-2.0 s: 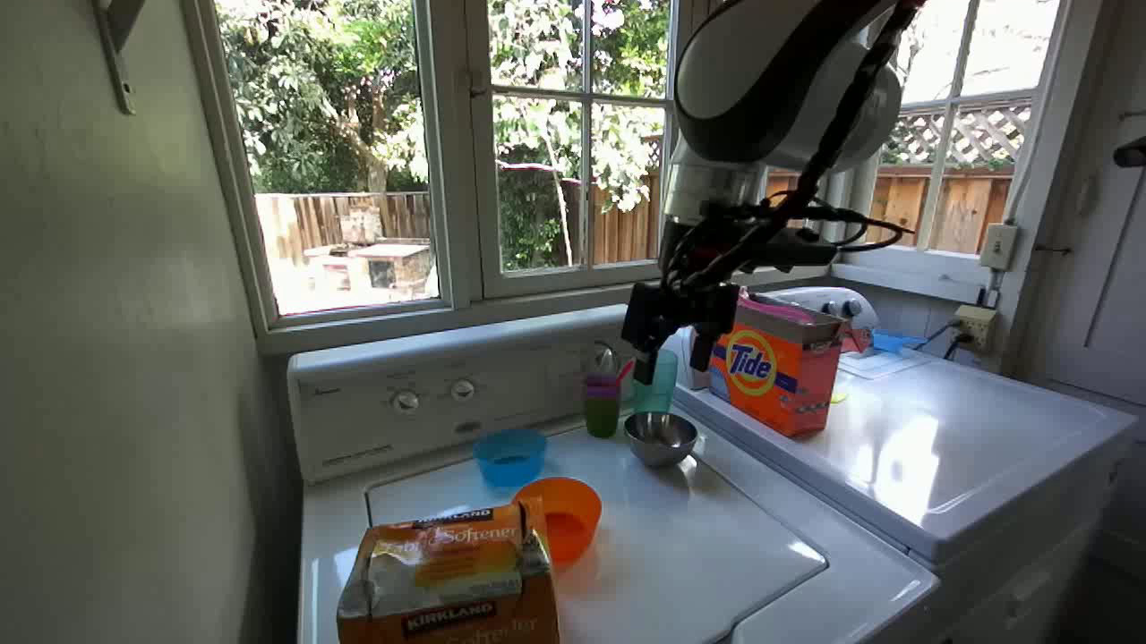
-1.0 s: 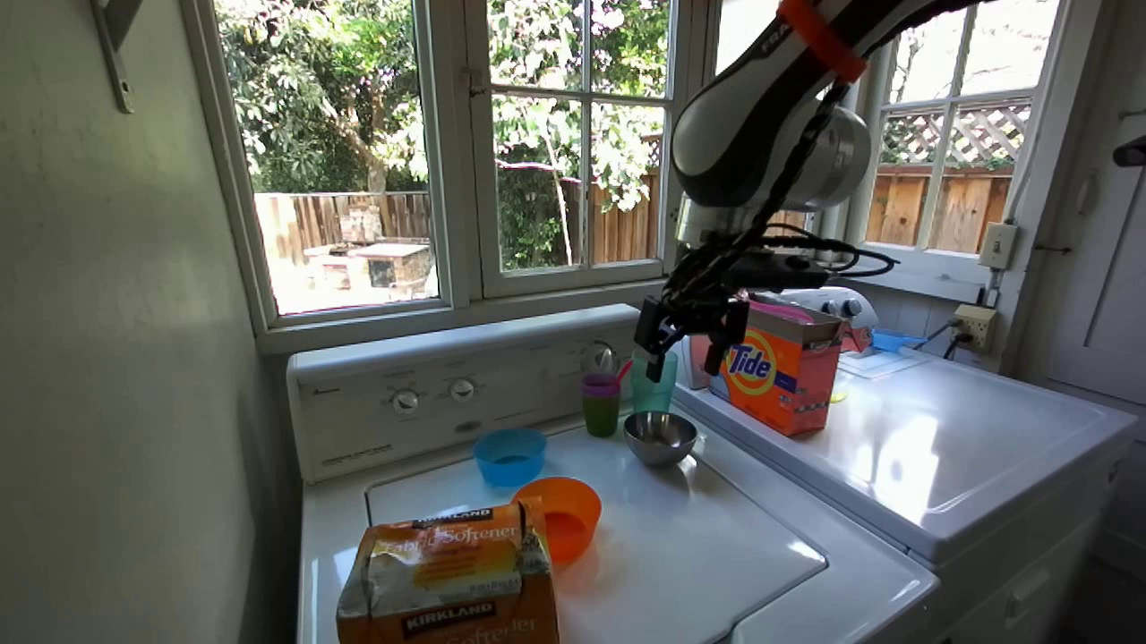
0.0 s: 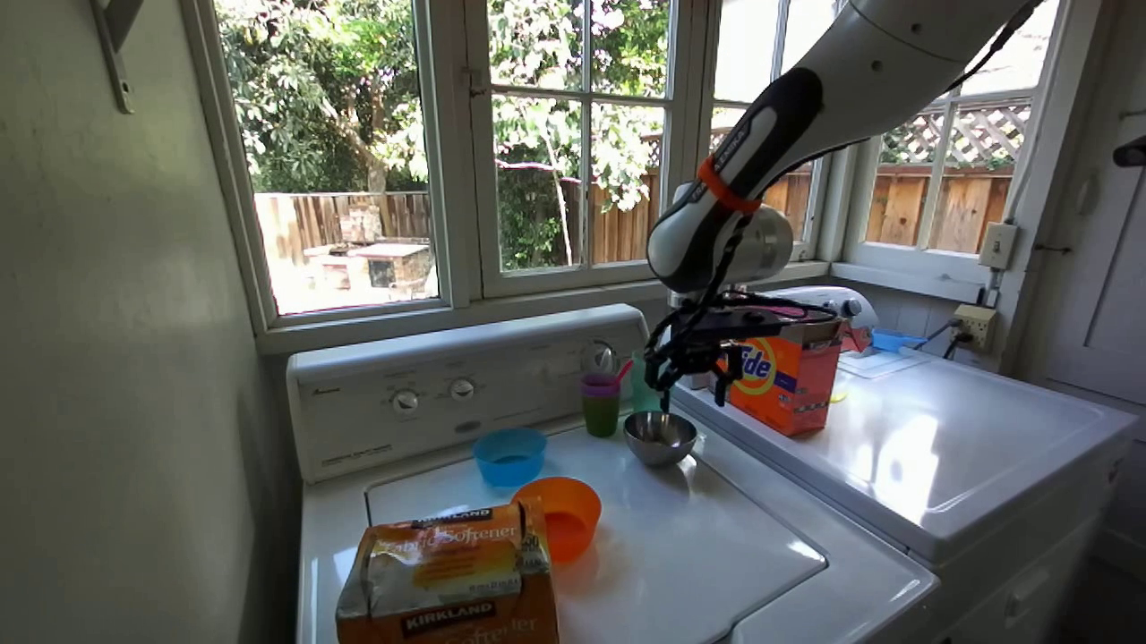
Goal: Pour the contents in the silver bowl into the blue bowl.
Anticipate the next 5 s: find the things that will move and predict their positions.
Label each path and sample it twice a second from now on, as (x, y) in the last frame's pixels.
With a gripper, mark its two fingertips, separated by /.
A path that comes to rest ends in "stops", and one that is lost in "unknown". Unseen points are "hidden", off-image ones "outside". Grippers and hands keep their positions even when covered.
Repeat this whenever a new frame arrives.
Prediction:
gripper: (718, 405)/(668, 412) (730, 420)/(678, 424) (720, 410)/(668, 413) (714, 406)/(663, 408) (724, 422)/(672, 424) (722, 441)/(678, 442) (704, 446)/(690, 446) (692, 436)/(690, 436) (691, 428)/(690, 429) (704, 423)/(702, 423) (714, 432)/(712, 432)

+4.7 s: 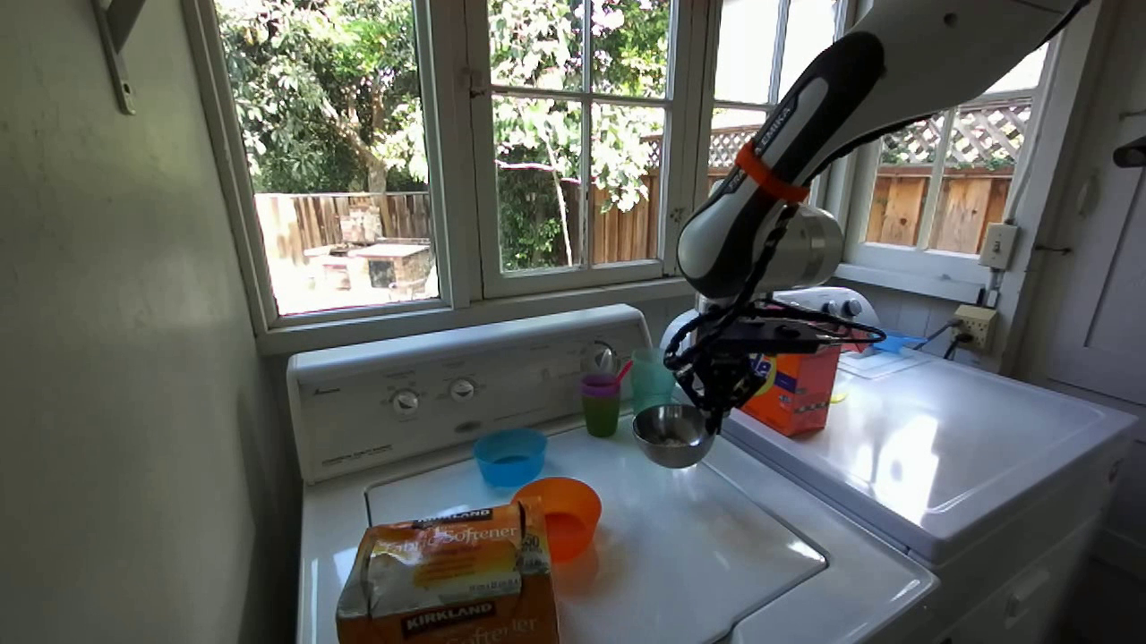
silver bowl: (671, 435) (644, 436) (616, 438) (572, 407) (539, 389) (527, 392) (523, 390) (525, 393) (524, 404) (520, 407) (515, 402)
small pale food pieces: (671, 444) (644, 446) (616, 449) (574, 420) (540, 403) (525, 410) (519, 410) (520, 415) (518, 428) stops
gripper: (714, 432)/(711, 432) (714, 432)/(712, 432) (672, 436)/(669, 436) (602, 406)/(600, 406) (578, 378)/(576, 379) (557, 374)/(555, 375) (554, 365)/(552, 366) (554, 361)/(552, 362) (554, 376)/(553, 377) (553, 378)/(551, 379) (545, 374)/(543, 376)

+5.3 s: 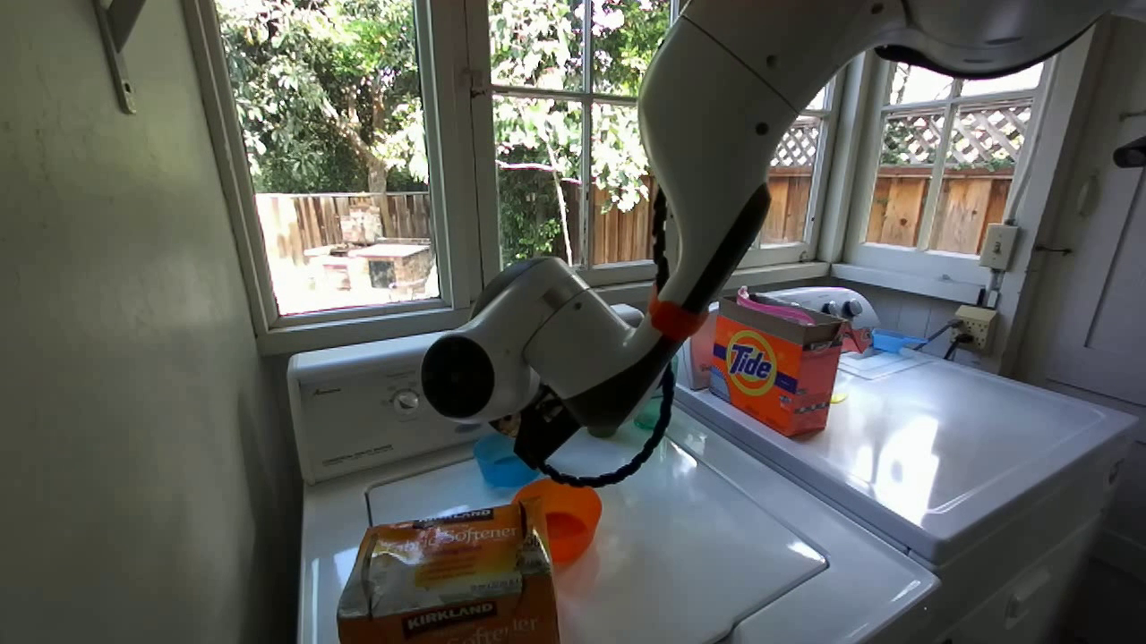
silver bowl: (512, 399) hidden hidden hidden hidden (498, 381) (495, 375) (491, 367) (490, 360) (491, 361) (487, 350)
gripper: (542, 371)/(540, 372) (531, 363)/(530, 364) (532, 368)/(530, 369) (528, 367)/(528, 369) (518, 362)/(517, 364) (515, 352)/(514, 353) (514, 347)/(513, 349) (501, 336)/(500, 338) (504, 326)/(504, 328) stops

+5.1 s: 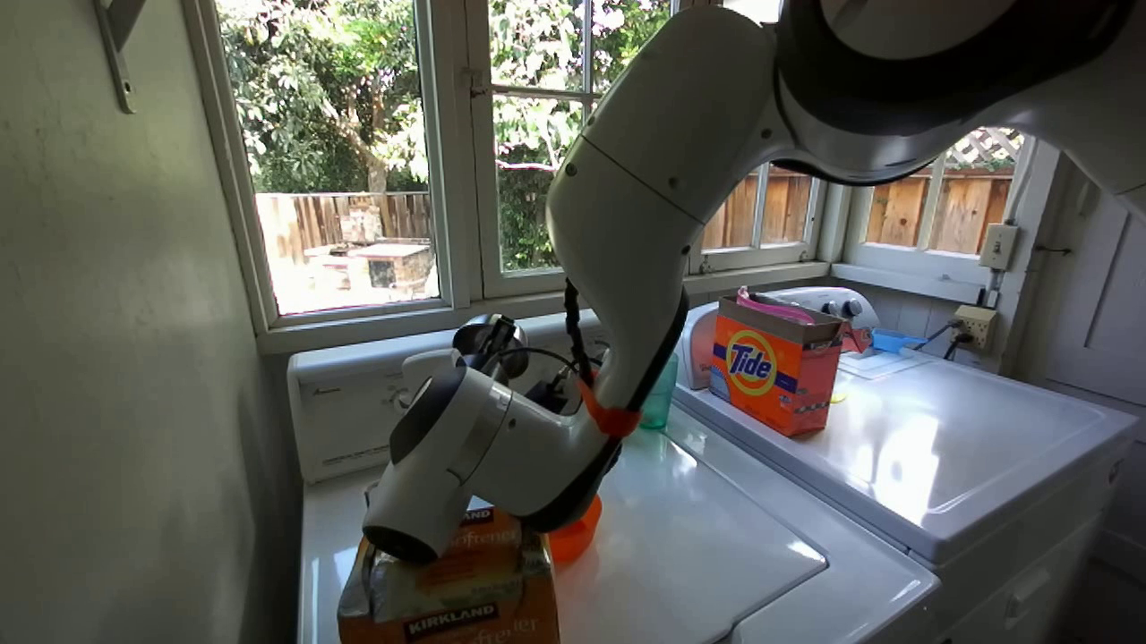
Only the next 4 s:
silver bowl: (487, 349) (489, 349) hidden (508, 354) (511, 358) (546, 392) (621, 441) (648, 425) (646, 426)
gripper: (503, 320)/(502, 321) (505, 320)/(505, 321) (539, 337)/(538, 339) (545, 332)/(543, 334) (536, 336)/(534, 337) (575, 373)/(573, 374) (661, 433)/(659, 434) (687, 401)/(685, 402) (678, 425)/(676, 425)

